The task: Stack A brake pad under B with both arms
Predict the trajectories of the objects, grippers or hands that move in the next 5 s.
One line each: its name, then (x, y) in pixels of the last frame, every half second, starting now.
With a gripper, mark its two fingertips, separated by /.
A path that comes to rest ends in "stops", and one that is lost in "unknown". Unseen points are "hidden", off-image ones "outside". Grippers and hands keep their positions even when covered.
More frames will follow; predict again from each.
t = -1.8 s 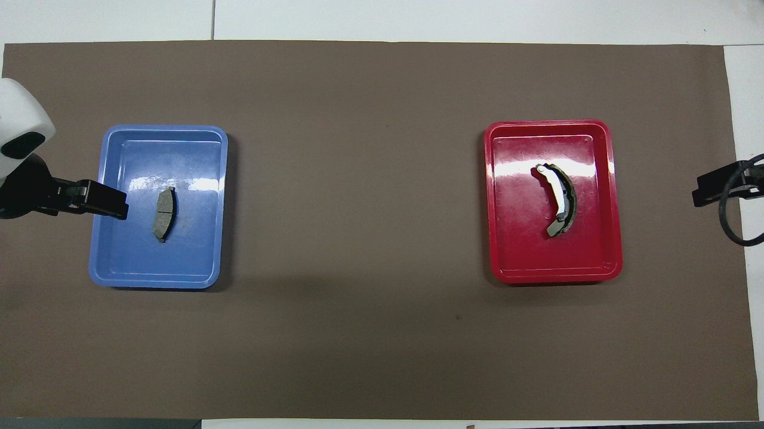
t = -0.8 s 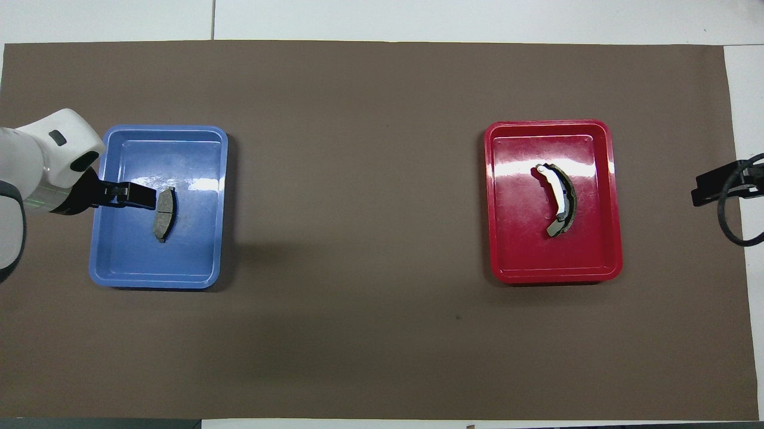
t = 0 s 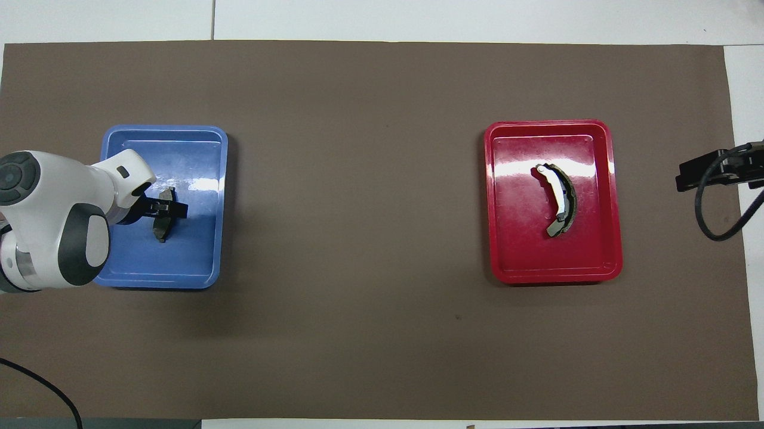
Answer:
small grey brake pad: (165, 213) (165, 213) (159, 210) (155, 205) (225, 177) (340, 203) (388, 213) hidden hidden (399, 213) (399, 213)
long curved brake shoe: (557, 199) (557, 199) (557, 199) (557, 199) (557, 199) (557, 199) (557, 199) (557, 199) (563, 194) (576, 179) (540, 178)
robot's left gripper: (178, 211)/(136, 208) (180, 216)/(143, 214) (167, 214)/(149, 213) (159, 203)/(141, 202) (235, 173)/(215, 175) (352, 199)/(333, 201) (399, 216)/(381, 217) (406, 216)/(389, 217) (408, 212)/(388, 214) (406, 193)/(365, 197) (380, 191)/(334, 194)
robot's right gripper: (748, 180)/(681, 183) (694, 180)/(637, 184) (628, 186)/(580, 191) (590, 192)/(547, 196) (579, 199)/(547, 203) (577, 201)/(547, 206) (577, 202)/(552, 206) (574, 203)/(555, 206) (578, 196)/(560, 199) (593, 182)/(573, 185) (564, 180)/(543, 182)

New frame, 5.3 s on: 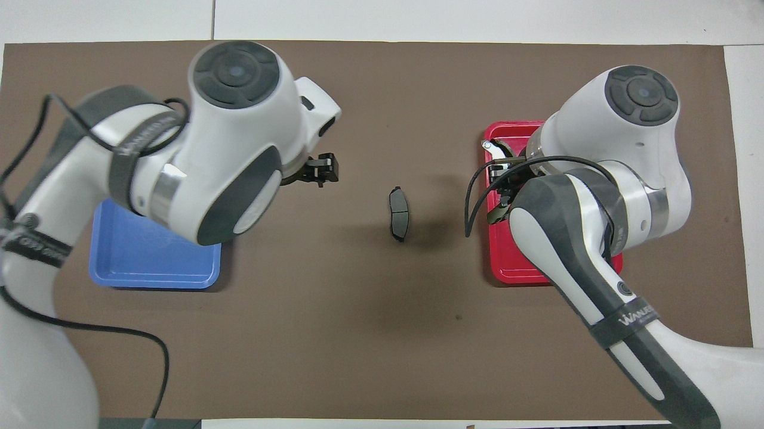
long curved brake shoe: (505, 181) (429, 201) (406, 210) (402, 213) stops
robot's left gripper: (318, 179)/(264, 180) (159, 164)/(94, 165) (118, 166)/(53, 166) (129, 172)/(66, 171) (127, 173)/(64, 173) (130, 175)/(67, 174) (133, 179)/(71, 177) (133, 179)/(71, 178) (133, 180)/(71, 178) (137, 181)/(75, 179) (141, 181)/(79, 179)
robot's right gripper: (525, 187)/(504, 188) (449, 209)/(428, 209) (422, 216)/(403, 217) (418, 219)/(400, 220) (420, 218)/(402, 219) (420, 219)/(402, 220) (435, 207)/(396, 209) (563, 183)/(509, 186) (714, 211)/(648, 212) (754, 222)/(685, 224) (737, 217)/(671, 218)

